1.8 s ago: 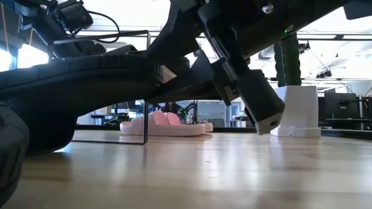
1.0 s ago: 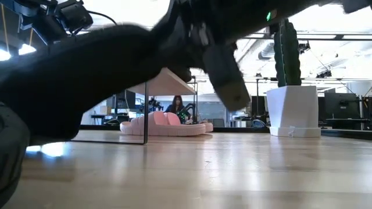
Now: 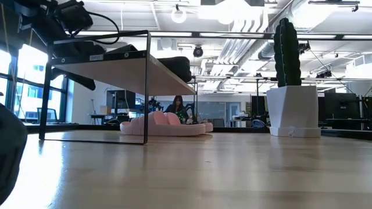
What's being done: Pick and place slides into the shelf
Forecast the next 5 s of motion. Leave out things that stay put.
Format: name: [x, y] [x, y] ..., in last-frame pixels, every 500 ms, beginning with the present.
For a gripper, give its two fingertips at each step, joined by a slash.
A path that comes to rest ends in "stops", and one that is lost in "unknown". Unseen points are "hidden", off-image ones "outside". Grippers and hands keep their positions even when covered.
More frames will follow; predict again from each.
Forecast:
black slide sandal: hidden hidden [271, 40] [278, 105] [253, 120] [243, 124] [234, 127] [226, 128] [226, 129] [229, 130] [243, 127]
robot's right gripper: outside outside [343, 4]/[345, 6] [353, 71]/[356, 74] [316, 111]/[319, 113] [302, 113]/[304, 116] [302, 126]/[305, 129] [288, 128]/[293, 134] [291, 136]/[301, 147] [295, 142]/[306, 153] [307, 134]/[318, 140]

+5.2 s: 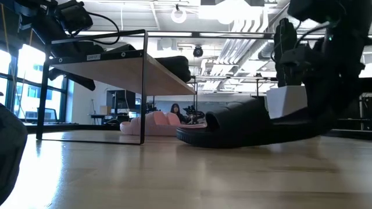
black slide sandal: [252, 125] [253, 124] [253, 123] [253, 129] [253, 129] [249, 129] [228, 129] [221, 129] [217, 129] stops
robot's left gripper: [92, 83]/[92, 83] [92, 83]/[92, 83] [92, 83]/[92, 83] [92, 83]/[92, 83] [91, 84]/[91, 84] [91, 84]/[91, 84] [90, 84]/[90, 84] [90, 84]/[90, 84] [90, 84]/[90, 84] [93, 82]/[93, 82] [90, 68]/[90, 68]
robot's right gripper: [316, 122]/[327, 125] [314, 115]/[324, 117] [312, 113]/[324, 118] [319, 113]/[331, 116] [362, 112]/[363, 112] [332, 134]/[332, 134] [301, 132]/[301, 132] [309, 149]/[309, 149] [301, 143]/[301, 143] [308, 145]/[308, 145] [309, 127]/[309, 127]

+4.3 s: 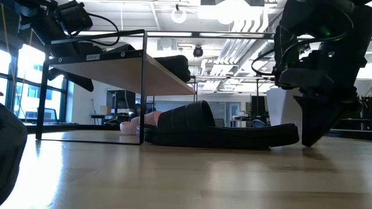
robot's left gripper: [90, 84]/[90, 84] [96, 74]/[96, 74] [85, 56]/[85, 56] outside outside outside outside outside outside outside outside
robot's right gripper: [308, 145]/[308, 145] [312, 137]/[312, 137] [307, 123]/[307, 123] [307, 123]/[307, 123] [304, 122]/[304, 122] [299, 119]/[299, 119] [292, 116]/[292, 116] stops

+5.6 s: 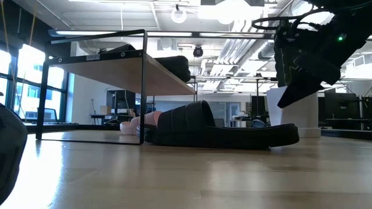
black slide sandal: [9, 151] [9, 151] [9, 151] [9, 151] [18, 128] [29, 131] [42, 137] [69, 145] [76, 128] [75, 59] [69, 50]
robot's right gripper: [280, 106]/[280, 106] [269, 89]/[269, 89] [264, 84]/[264, 84] [260, 79]/[260, 79] [260, 79]/[260, 79] [260, 79]/[260, 79] [260, 79]/[260, 79] [255, 72]/[255, 72] outside outside outside

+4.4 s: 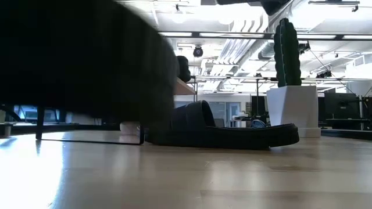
black slide sandal: [76, 61] [70, 52] [65, 43] [61, 37] stops
robot's right gripper: outside outside outside outside outside [195, 7]/outside [195, 11]/outside [203, 11]/outside [197, 32]/outside [219, 56]/[193, 8] [253, 46]/outside

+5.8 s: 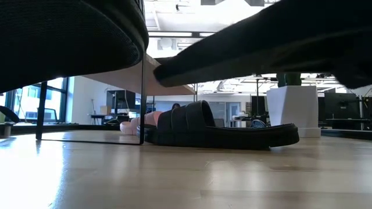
black slide sandal: [61, 37] [60, 35] [59, 33] [52, 27] [40, 18] [29, 9] hidden hidden hidden hidden hidden
robot's right gripper: [179, 63]/outside [136, 65]/outside [106, 34]/outside [100, 40]/outside [92, 16]/outside outside outside outside outside outside outside

